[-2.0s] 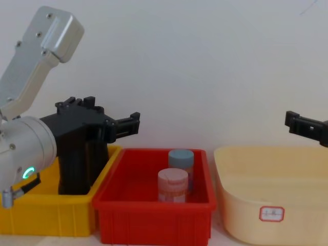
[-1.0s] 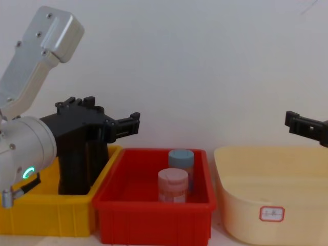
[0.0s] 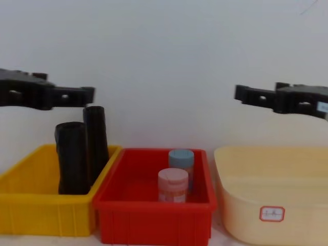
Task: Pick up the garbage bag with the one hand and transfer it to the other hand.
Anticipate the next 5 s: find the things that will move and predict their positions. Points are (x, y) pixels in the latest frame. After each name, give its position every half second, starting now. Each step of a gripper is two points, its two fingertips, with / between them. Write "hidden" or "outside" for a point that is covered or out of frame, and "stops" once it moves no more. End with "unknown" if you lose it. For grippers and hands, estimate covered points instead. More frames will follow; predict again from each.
left gripper: (91, 96)/(43, 82) (60, 104)/(17, 91) (61, 117)/(23, 104) (67, 128)/(33, 117) (72, 137)/(43, 129) (89, 143)/(64, 135) (98, 146)/(75, 138) (100, 146)/(78, 138) (101, 146)/(79, 138) (100, 145)/(80, 139) (95, 143)/(87, 140)
right gripper: (238, 94)/(278, 90) (181, 94)/(203, 93) (159, 114)/(177, 114) (154, 132)/(171, 130) (155, 143)/(171, 140) (157, 152)/(173, 149) (162, 163)/(177, 158) (160, 172)/(175, 167) (157, 179)/(172, 174) (156, 180)/(169, 176) (159, 183)/(165, 180)

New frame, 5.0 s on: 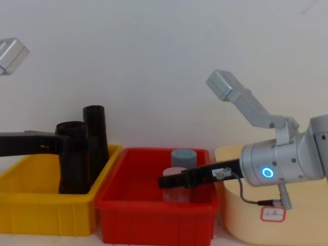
black garbage bag roll: (74, 158) (82, 137) (90, 115) (98, 94) (167, 79) (236, 64) (288, 75) (305, 81) (309, 83) stops
pink-lidded toothpick jar: (177, 191) (180, 169) (182, 146) (184, 124) (230, 99) (275, 74) (327, 91) hidden hidden hidden hidden
left gripper: (95, 143)/(87, 140) (100, 117)/(93, 114) (106, 91)/(99, 87) (111, 65)/(105, 61) (182, 48)/(175, 46) (252, 31)/(246, 32) (311, 42)/(304, 40) (327, 48)/(322, 46) (327, 51)/(327, 48) stops
right gripper: (159, 183)/(165, 180) (162, 158)/(167, 155) (165, 133)/(170, 131) (168, 108)/(173, 106) (212, 84)/(218, 83) (256, 60)/(262, 60) (310, 77)/(317, 76) outside outside outside outside

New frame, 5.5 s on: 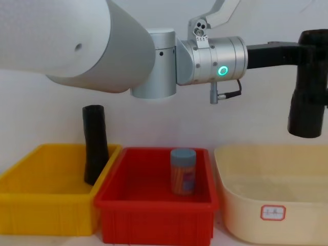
black garbage bag roll: (311, 84) (308, 84) (306, 85) (304, 84) (303, 84) (303, 84) (302, 84) (321, 89) hidden hidden hidden
left gripper: (327, 52)/(327, 49) (327, 52)/(327, 49) (327, 52)/(327, 50) (327, 52)/(327, 50) (327, 52)/(327, 50) (327, 54)/(318, 49) (327, 55)/(309, 49) stops
right gripper: (303, 99)/(312, 94) (291, 96)/(301, 94) (279, 92)/(290, 93) (281, 92)/(287, 92) (280, 92)/(286, 92) (280, 92)/(286, 92) (280, 92)/(286, 92) (302, 95)/(308, 94) outside outside outside

